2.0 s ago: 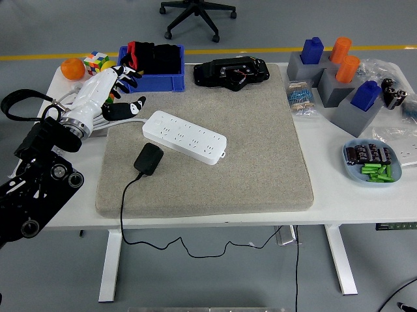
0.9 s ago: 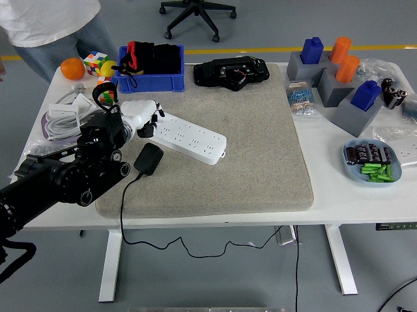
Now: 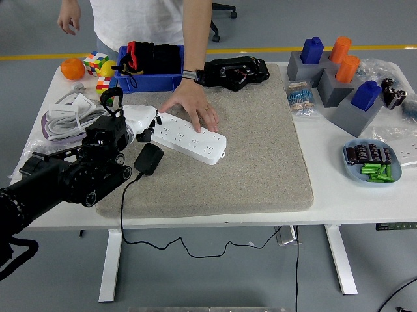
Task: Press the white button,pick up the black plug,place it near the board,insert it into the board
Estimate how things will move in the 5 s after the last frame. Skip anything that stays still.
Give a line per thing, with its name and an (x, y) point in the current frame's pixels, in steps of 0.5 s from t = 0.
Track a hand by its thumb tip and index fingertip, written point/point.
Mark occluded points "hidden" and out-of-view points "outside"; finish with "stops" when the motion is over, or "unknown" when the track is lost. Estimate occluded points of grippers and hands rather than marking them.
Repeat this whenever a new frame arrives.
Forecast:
black plug: (149, 159) (149, 159) (149, 159) (149, 159) (149, 159) (149, 159) (149, 159) (149, 159) (153, 157) (154, 138) (157, 127)
left robot hand: (153, 122)/(160, 123) (152, 121)/(158, 123) (152, 121)/(158, 123) (152, 103)/(161, 104) (162, 120)/(159, 102) (168, 149)/(148, 114) (161, 165)/(145, 131) (154, 172)/(150, 141) (158, 170)/(154, 141) (158, 151)/(149, 129) (162, 140)/(152, 120)
human hand on the left: (78, 30)/(74, 34) (77, 33)/(73, 39) (79, 34)/(75, 40) (70, 51)/(70, 54) (51, 73)/(60, 69) (47, 78)/(58, 73) stops
human hand on the right: (160, 111)/(198, 131) (160, 112)/(199, 131) (159, 112)/(199, 131) (169, 113)/(198, 132) (174, 115)/(210, 132) (174, 116)/(215, 132) stops

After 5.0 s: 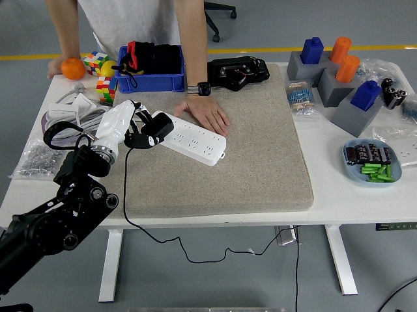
black plug: (157, 127) (161, 125) (160, 127) (159, 129) (158, 133) (157, 137) stops
left robot hand: (162, 140)/(152, 120) (167, 136)/(156, 118) (165, 138)/(155, 120) (165, 139)/(155, 121) (163, 144)/(152, 126) (162, 149)/(151, 131) (165, 149)/(152, 133) (174, 143)/(155, 129) (178, 139)/(157, 118) (176, 144)/(155, 106) (175, 154)/(154, 119)
human hand on the right: (175, 116)/(214, 133) (175, 116)/(214, 133) (181, 122)/(215, 134) (184, 125)/(216, 137) stops

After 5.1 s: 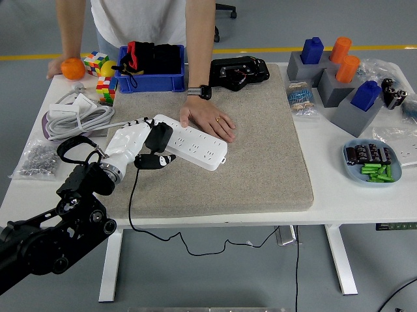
left robot hand: (175, 157)/(154, 122) (172, 155)/(162, 121) (179, 155)/(173, 123) (180, 157)/(175, 125) (167, 131)/(163, 98) (119, 110)/(102, 85) (82, 131)/(63, 110) (70, 151)/(52, 133) (66, 155)/(48, 138) (62, 151)/(42, 134) (57, 140)/(36, 122)
human hand on the left: (48, 79)/(59, 73) (49, 79)/(59, 73) (49, 79)/(59, 73) (49, 79)/(59, 73) (48, 78)/(59, 73) (56, 57)/(60, 55) (66, 27)/(62, 29) outside outside outside outside
human hand on the right: (184, 126)/(217, 138) (185, 126)/(218, 138) (185, 126)/(218, 138) (184, 126)/(217, 138) (184, 126)/(217, 138) (173, 86)/(195, 100) (156, 26)/(158, 44) outside outside outside outside

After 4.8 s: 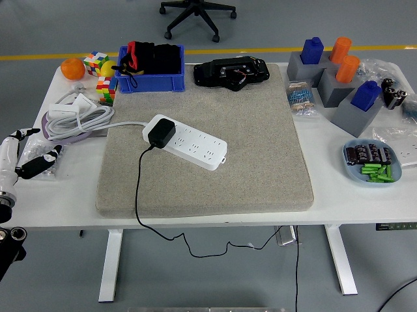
left robot hand: (61, 147)/(40, 130) (51, 129)/(30, 111) (55, 106)/(33, 86) (64, 85)/(39, 64) (66, 61)/(42, 46) (64, 43)/(41, 30) (63, 35)/(39, 20) (66, 39)/(42, 24) (67, 39)/(41, 22) (66, 33)/(39, 13) (63, 26)/(38, 6)

